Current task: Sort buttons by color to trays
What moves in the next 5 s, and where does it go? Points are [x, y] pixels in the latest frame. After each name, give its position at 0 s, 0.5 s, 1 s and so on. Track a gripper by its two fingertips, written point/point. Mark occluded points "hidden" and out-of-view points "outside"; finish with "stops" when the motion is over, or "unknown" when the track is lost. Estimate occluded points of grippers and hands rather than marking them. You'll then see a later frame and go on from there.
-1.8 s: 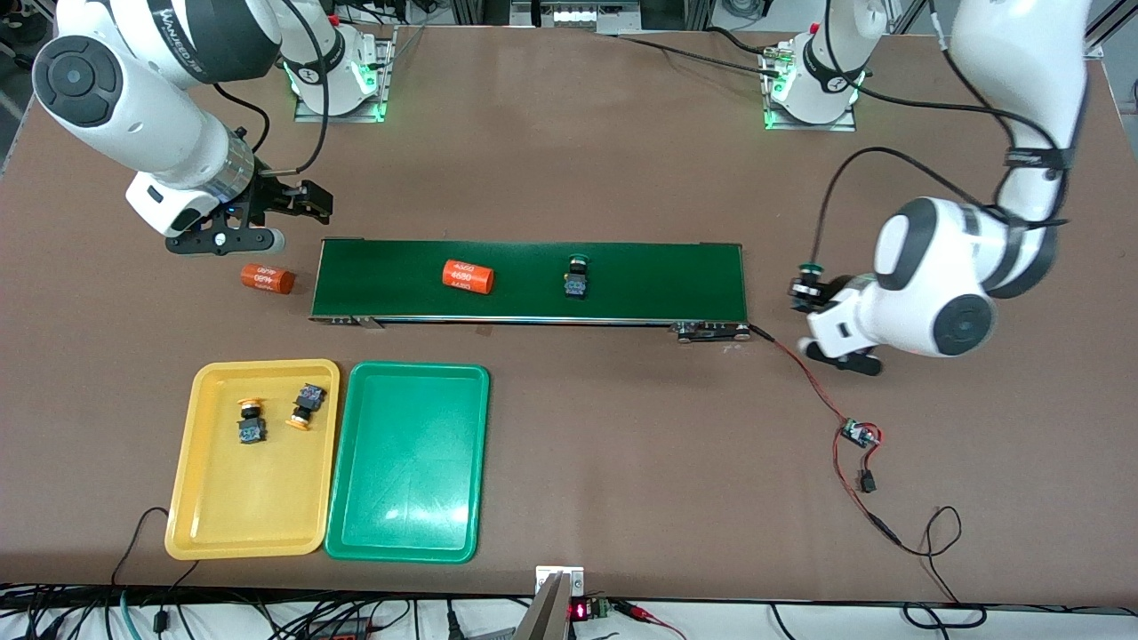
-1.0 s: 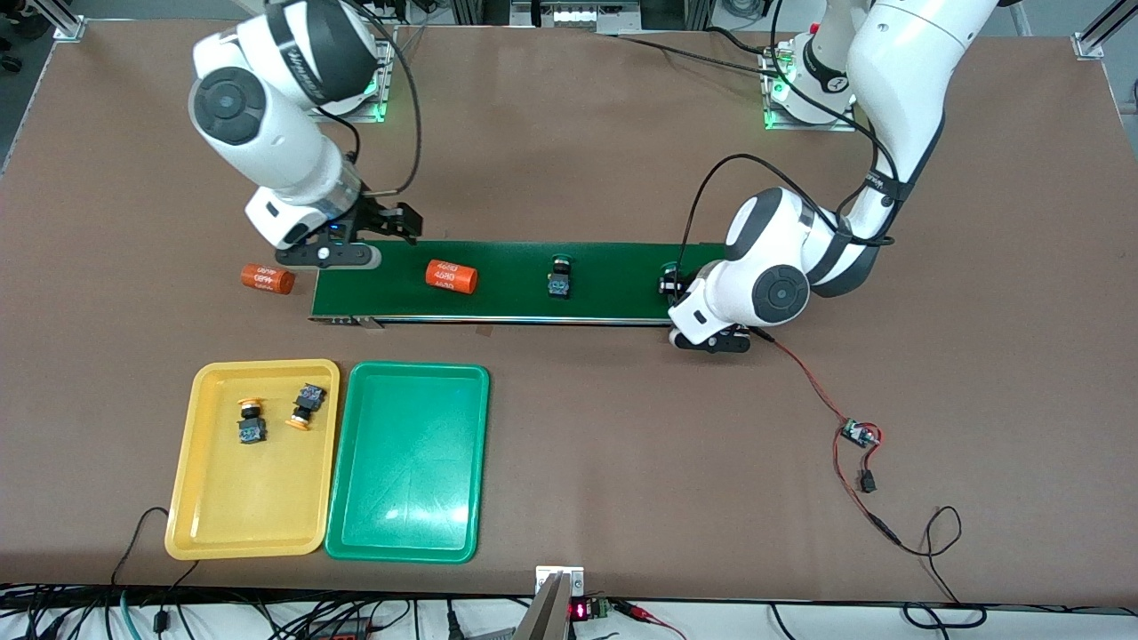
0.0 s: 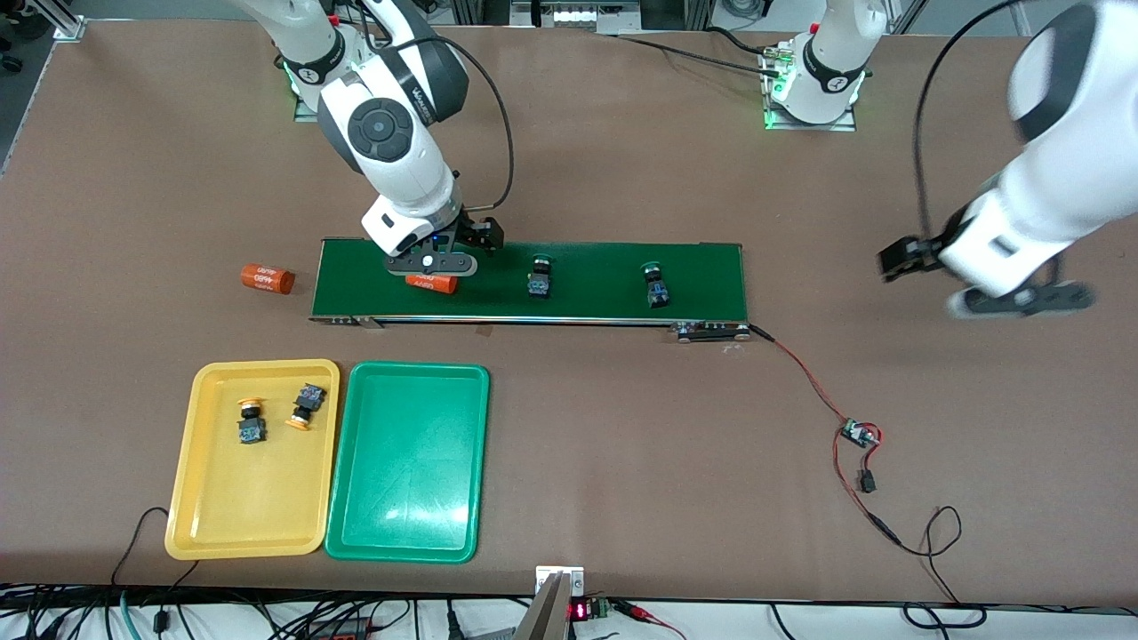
green push button: [539, 279] [530, 279] [519, 279] [510, 279] [501, 279] [492, 280] [484, 280] [477, 281] [440, 316] [404, 352] [395, 385]
green push button: [654, 284] [646, 284] [636, 284] [626, 284] [616, 284] [606, 284] [597, 284] [587, 284] [578, 284] [568, 284] [557, 284]
orange cylinder: [430, 277] [422, 277] [411, 277] [400, 276] [390, 276] [381, 275] [372, 274] [363, 274] [355, 274] [348, 274] hidden
robot's left gripper: [889, 274]/[957, 271] [964, 225]/[1029, 215] [938, 211]/[1010, 203] stops
robot's right gripper: [437, 252]/[488, 253] [440, 252]/[491, 253] [448, 259]/[498, 261] [452, 265]/[500, 266] [454, 268]/[502, 269] [456, 275]/[504, 276] [457, 280]/[498, 281] [460, 287]/[482, 288] [440, 309]/[462, 309] [388, 357]/[412, 356] [379, 395]/[401, 392]

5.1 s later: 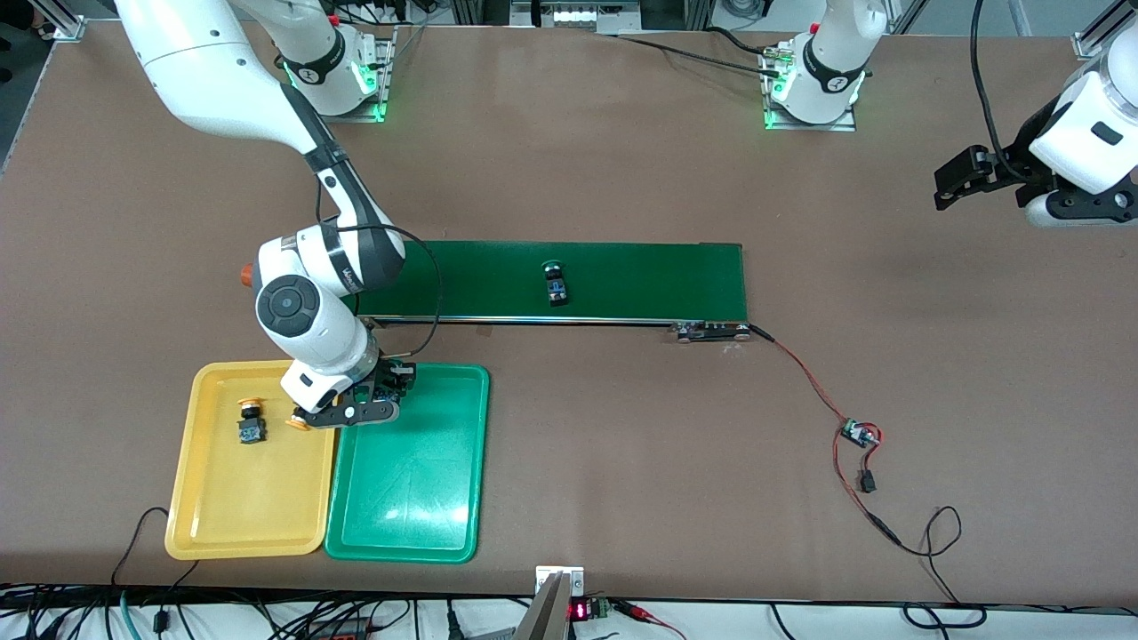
green push button: [395, 391] [395, 411] stops
green push button: [555, 284] [545, 284] [534, 284] [524, 284] [514, 284] [504, 283] [496, 283] [488, 284] [473, 296] [441, 345] [438, 394]
robot's right gripper: [378, 394]/[401, 392] [372, 395]/[406, 392] [365, 394]/[410, 390] [381, 350]/[432, 346] [436, 298]/[486, 296] [457, 282]/[506, 282] [464, 281]/[512, 280] [479, 288]/[502, 287] [469, 310]/[486, 310] [421, 363]/[439, 362] [426, 407]/[443, 406]

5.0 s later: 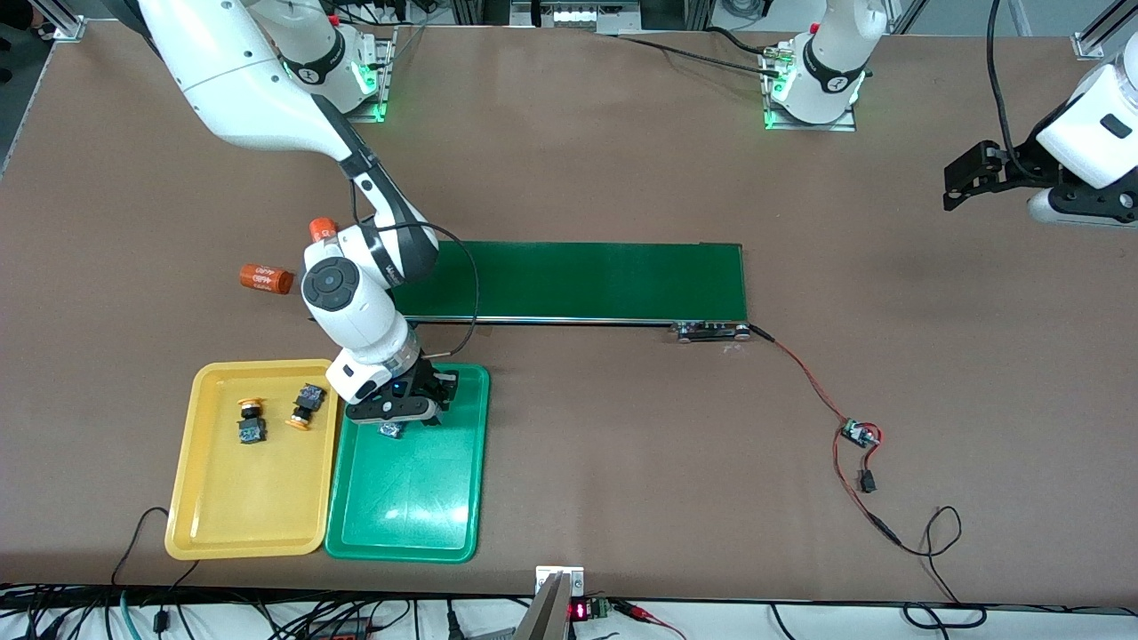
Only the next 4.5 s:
green push button: [439, 396] [441, 416] [446, 424] stops
robot's right gripper: [427, 408]/[444, 407] [419, 413]/[444, 411] [381, 417]/[431, 413] [305, 356]/[363, 353] [182, 301]/[245, 303] [114, 268]/[183, 271] [97, 260]/[165, 263] [108, 260]/[174, 263] [136, 261]/[199, 261] [150, 261]/[214, 259]

